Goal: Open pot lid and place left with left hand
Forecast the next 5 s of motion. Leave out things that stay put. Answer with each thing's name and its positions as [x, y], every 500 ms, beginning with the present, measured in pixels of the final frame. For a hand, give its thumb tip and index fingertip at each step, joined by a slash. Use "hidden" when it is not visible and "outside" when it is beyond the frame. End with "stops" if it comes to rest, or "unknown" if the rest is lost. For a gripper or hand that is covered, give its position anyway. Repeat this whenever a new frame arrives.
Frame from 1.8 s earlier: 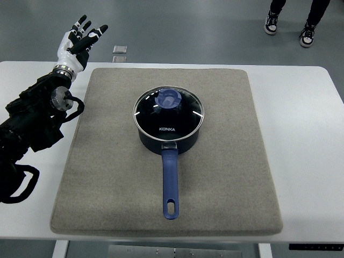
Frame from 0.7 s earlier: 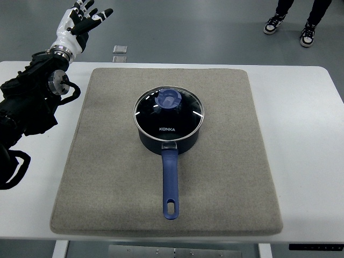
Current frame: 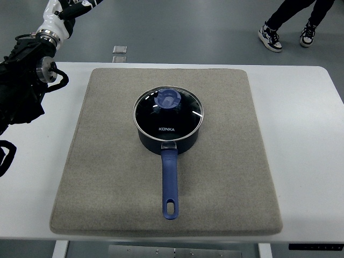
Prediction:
left five-fingered robot hand: [105, 0]/[80, 0] [137, 20]/[133, 0] [168, 41]/[187, 0] [167, 77]/[209, 37] [149, 92]/[201, 71] [152, 90]/[201, 66] [161, 81]/[203, 46] [156, 84]/[203, 52] [152, 92]/[202, 73] [140, 101]/[192, 92] [136, 107]/[185, 97]

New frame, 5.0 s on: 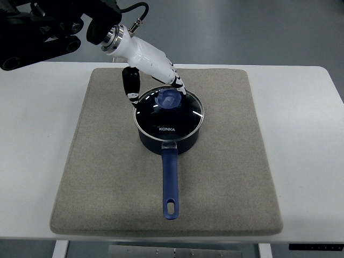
glass pot lid with blue knob: [168, 113] [168, 113] [168, 113] [168, 113] [168, 113] [168, 113] [166, 113] [166, 113] [166, 111] [156, 100] [141, 83]
left five-fingered robot hand: [136, 107]/[185, 97] [138, 112]/[185, 102] [140, 109]/[188, 100] [142, 107]/[191, 98] [145, 109]/[193, 101] [147, 109]/[193, 101] [150, 107]/[182, 103] [150, 107]/[180, 104] [151, 105]/[181, 101] [143, 94]/[170, 89] [130, 79]/[153, 73]

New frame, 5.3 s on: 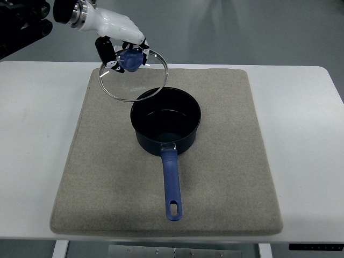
glass pot lid with blue knob: [133, 75] [99, 72] [87, 86] [96, 99] [104, 105] [107, 108] [110, 109] [112, 108] [116, 106] stops
left five-fingered robot hand: [123, 71]/[144, 64] [89, 70]/[109, 61] [77, 85]/[96, 75] [87, 97]/[105, 89] [96, 103]/[114, 95] [99, 107]/[117, 98] [102, 107]/[120, 99] [103, 106]/[123, 95] [102, 105]/[134, 84] outside outside

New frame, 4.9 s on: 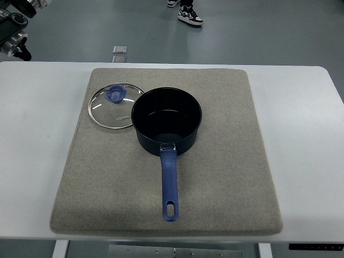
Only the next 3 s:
left five-fingered robot hand: outside outside [85, 2]/[61, 0] [84, 15]/[59, 8] [86, 24]/[58, 15] [84, 26]/[55, 16] [84, 26]/[54, 17]

